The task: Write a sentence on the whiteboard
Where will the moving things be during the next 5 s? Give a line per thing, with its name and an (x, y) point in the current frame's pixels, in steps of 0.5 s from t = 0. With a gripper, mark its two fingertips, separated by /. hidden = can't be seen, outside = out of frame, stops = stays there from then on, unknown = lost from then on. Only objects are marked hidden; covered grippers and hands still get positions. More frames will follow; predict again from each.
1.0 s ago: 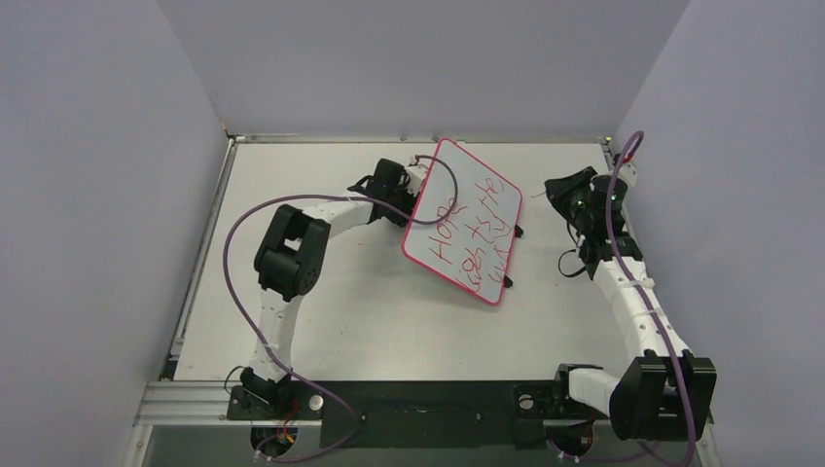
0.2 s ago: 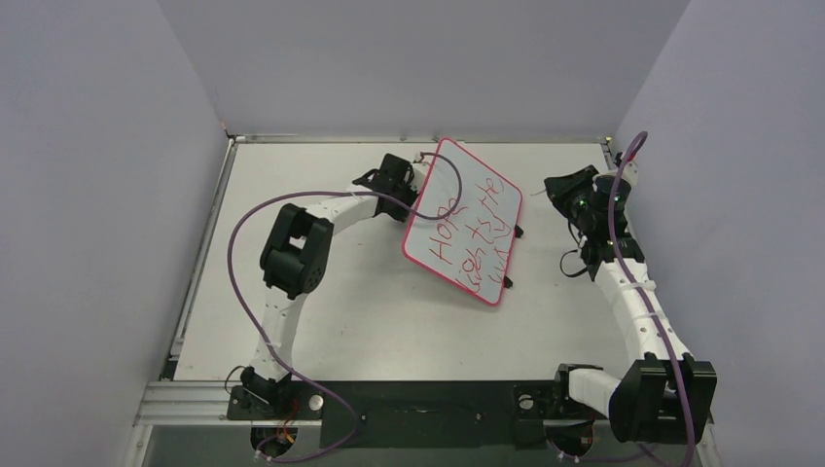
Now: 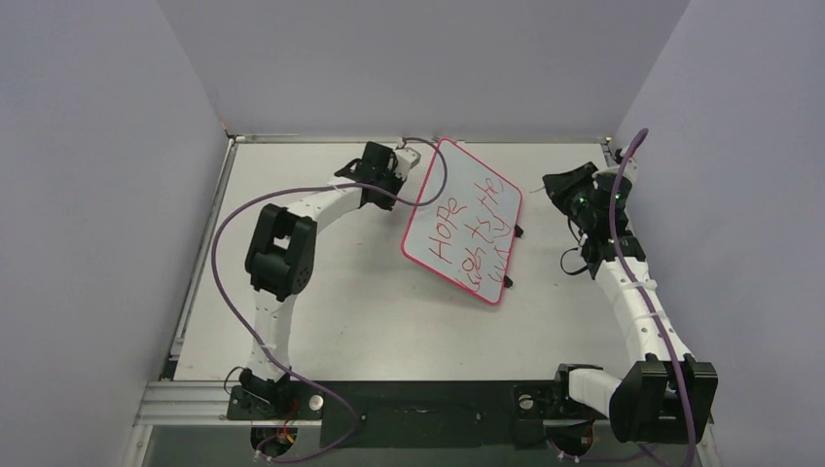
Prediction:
white marker with red end: (557, 184) (512, 160) (458, 152) (434, 157) (424, 160) (420, 163) (412, 170) (414, 170) (419, 166) (436, 159) (441, 155)
red marker cap: hidden hidden (384, 179) (390, 190) (393, 191) (393, 191) (394, 192) (393, 193) (391, 191) (366, 167) (358, 165)
robot's left gripper: (392, 201)/(394, 202) (371, 158)/(374, 159) (381, 180)/(383, 182) (390, 191)/(392, 193) (391, 190)/(392, 192) (391, 190)/(393, 192) (393, 189)/(395, 191) (389, 190)/(391, 192) (388, 190)/(390, 193) (364, 168)/(366, 168) (346, 147)/(347, 146)
robot's right gripper: (546, 178)/(548, 181) (502, 151)/(505, 152) (440, 155)/(442, 156) (406, 163)/(408, 163) (409, 161)/(411, 161) (405, 164)/(407, 164) (392, 178)/(395, 178) (400, 185)/(403, 185) (405, 172)/(409, 172) (425, 165)/(428, 165) (427, 153)/(430, 153)

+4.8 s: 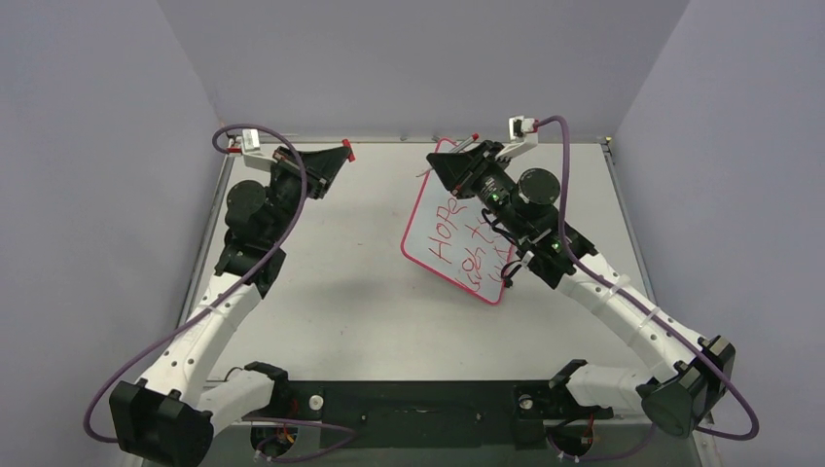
white marker with red end: (447, 155) (430, 156) (418, 167) (409, 176) (407, 180) (404, 185) (396, 187) (384, 196) (366, 267) (360, 307) (340, 315)
red marker cap: (348, 150) (374, 189) (381, 210) (382, 220) (382, 219) (382, 217) (381, 217) (378, 228) (370, 293) (363, 328) (339, 335)
robot's left gripper: (346, 148)/(347, 146) (372, 180)/(373, 180) (385, 212)/(385, 214) (383, 216)/(384, 217) (383, 215)/(384, 216) (383, 211)/(384, 213) (382, 208)/(383, 210) (381, 211)/(382, 212) (322, 208)/(336, 211) (272, 227)/(289, 225) (260, 236)/(277, 233)
robot's right gripper: (429, 156)/(433, 156) (413, 155)/(416, 154) (394, 179)/(397, 178) (394, 182)/(396, 182) (392, 186)/(395, 185) (388, 189)/(391, 188) (381, 193)/(384, 192) (370, 195)/(374, 195) (359, 272)/(363, 272) (350, 310)/(377, 302) (340, 277)/(376, 263)

